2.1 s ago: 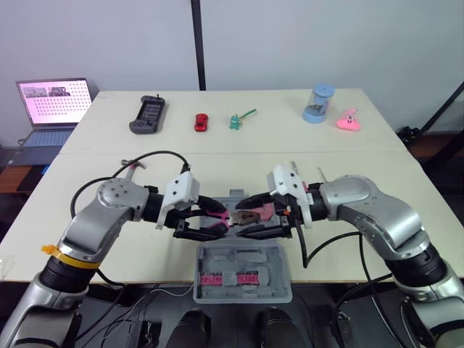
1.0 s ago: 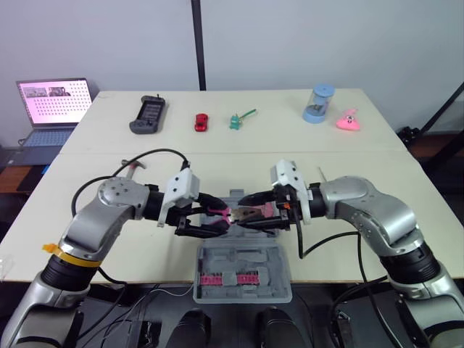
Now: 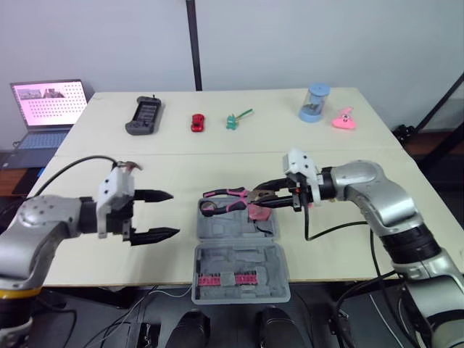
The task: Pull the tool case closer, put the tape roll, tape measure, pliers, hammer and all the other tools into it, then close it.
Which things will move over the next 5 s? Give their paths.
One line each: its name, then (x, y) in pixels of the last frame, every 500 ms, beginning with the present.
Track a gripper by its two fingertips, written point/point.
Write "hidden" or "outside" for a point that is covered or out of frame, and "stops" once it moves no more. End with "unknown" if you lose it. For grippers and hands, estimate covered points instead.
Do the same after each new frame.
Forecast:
pink and black pliers: (238, 201) (236, 218) (233, 224) (232, 227) stops
left gripper: (173, 196)/(180, 231) (160, 218)/(170, 249) (158, 226)/(169, 258) (161, 225)/(171, 257) (161, 220)/(173, 250) (156, 216)/(170, 244) (152, 212)/(166, 237) (142, 210)/(159, 233) (127, 210)/(144, 232) (111, 210)/(129, 230) (140, 214)/(152, 235)
right gripper: (253, 190)/(253, 204) (246, 206)/(249, 219) (241, 212)/(243, 225) (238, 206)/(239, 226) (238, 194)/(240, 221) (244, 193)/(246, 211) (250, 191)/(252, 200) (266, 191)/(266, 197) (299, 193)/(290, 205) (332, 196)/(314, 213) (321, 212)/(308, 229)

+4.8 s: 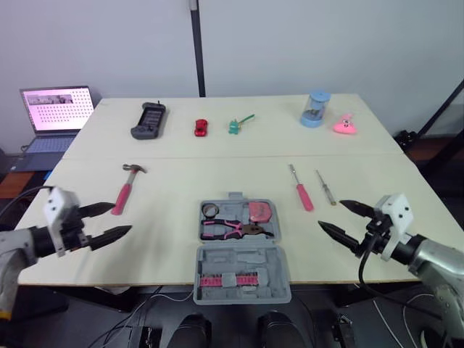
pink and black pliers: (234, 229) (234, 229) (234, 229) (234, 229) (234, 224) (232, 211) (231, 205) (233, 204) stops
grey tool case: (241, 252) (241, 252) (241, 252) (241, 252) (242, 245) (239, 229) (240, 223) stops
left gripper: (116, 205)/(133, 226) (177, 228)/(180, 247) (189, 244)/(190, 246) (199, 243)/(198, 245) (205, 237)/(203, 239) (205, 221)/(202, 224) (205, 216)/(202, 219) (207, 215)/(204, 217) (210, 213)/(207, 215) (193, 214)/(192, 216) (164, 213)/(169, 217)
right gripper: (339, 202)/(318, 221) (296, 228)/(293, 241) (281, 241)/(281, 244) (276, 241)/(277, 244) (272, 235)/(274, 237) (268, 221)/(270, 223) (267, 214)/(269, 216) (268, 213)/(270, 215) (271, 213)/(273, 215) (278, 214)/(279, 216) (306, 215)/(302, 219)

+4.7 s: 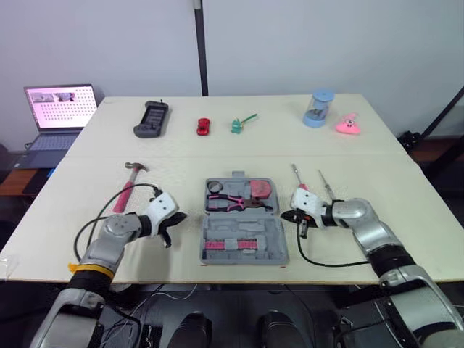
clear tester screwdriver: (328, 189) (328, 189) (328, 189) (328, 189) (328, 189) (328, 189) (328, 189) (329, 188) (330, 187) (332, 204) (326, 233)
left gripper: (186, 215)/(186, 217) (150, 213)/(158, 217) (113, 210)/(130, 218) (101, 201)/(123, 214) (191, 164)/(199, 190) (199, 172)/(208, 199) (189, 178)/(204, 207) (185, 180)/(202, 208) (187, 179)/(204, 209) (199, 185)/(213, 214) (213, 190)/(222, 220)
right gripper: (281, 215)/(281, 217) (324, 215)/(315, 220) (367, 216)/(349, 224) (403, 221)/(376, 231) (411, 243)/(377, 252) (374, 201)/(344, 213) (340, 176)/(316, 184) (333, 180)/(314, 182) (332, 182)/(321, 183) (333, 200)/(324, 201) (328, 229)/(319, 231)

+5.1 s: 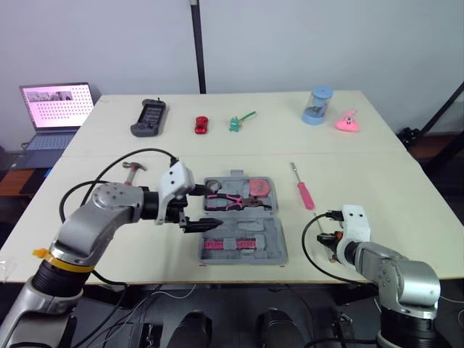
clear tester screwdriver: (325, 239) (331, 239) (337, 239) (336, 239) (336, 238) (338, 236) (343, 234) (340, 223) (341, 222) (341, 221) (331, 201)
left gripper: (216, 191)/(223, 222) (207, 195)/(216, 225) (197, 199)/(208, 229) (194, 203)/(207, 233) (191, 205)/(206, 236) (195, 201)/(209, 232) (200, 198)/(212, 229) (200, 198)/(212, 229) (200, 198)/(212, 229) (200, 199)/(212, 230) (192, 208)/(204, 238)
right gripper: (327, 235)/(318, 237) (332, 215)/(327, 232) (338, 195)/(336, 228) (334, 204)/(338, 233) (331, 209)/(330, 234) (335, 216)/(335, 236) (346, 228)/(340, 233) (337, 216)/(329, 219) (339, 216)/(332, 220) (341, 217)/(335, 221) (332, 197)/(328, 202)

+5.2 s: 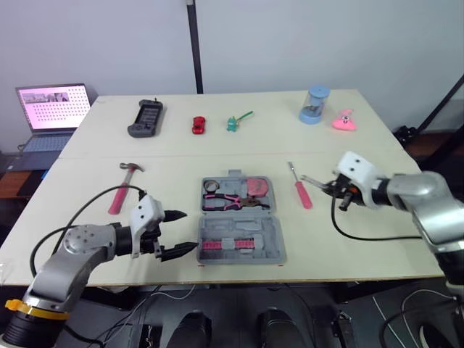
clear tester screwdriver: (324, 187) (267, 210) (242, 220) (234, 221) (232, 222) stops
left gripper: (187, 215)/(199, 244) (166, 231)/(182, 256) (157, 228)/(174, 254) (155, 230)/(173, 256) (158, 228)/(175, 254) (160, 224)/(178, 250) (162, 223)/(179, 249) (162, 223)/(178, 249) (103, 234)/(129, 246) (47, 249)/(81, 252) (108, 232)/(133, 248)
right gripper: (326, 184)/(322, 190) (265, 207)/(265, 212) (239, 216)/(239, 221) (232, 218)/(232, 223) (229, 216)/(229, 221) (226, 214)/(227, 219) (226, 217)/(227, 221) (230, 209)/(231, 212) (328, 196)/(312, 213) (378, 210)/(355, 220) (321, 194)/(305, 214)

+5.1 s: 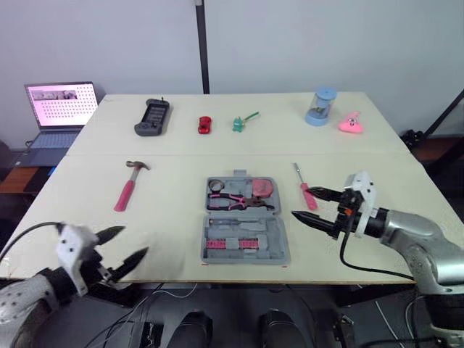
pink-handled hammer: (128, 186) (128, 186) (128, 186) (128, 186) (130, 185) (135, 183) (139, 180) (157, 212) (157, 220) stops
left gripper: (125, 227)/(149, 247) (154, 206)/(172, 233) (108, 228)/(138, 240) (86, 218)/(119, 220) (95, 200)/(122, 200) (112, 192)/(131, 193) (130, 184)/(140, 186) (149, 215)/(159, 217) (144, 222)/(167, 221) (149, 208)/(172, 206) (156, 207)/(166, 206)
right gripper: (304, 190)/(291, 212) (293, 201)/(279, 225) (256, 192)/(253, 223) (241, 188)/(242, 223) (244, 185)/(242, 220) (249, 181)/(244, 214) (254, 177)/(245, 209) (249, 179)/(241, 210) (243, 181)/(235, 212) stops

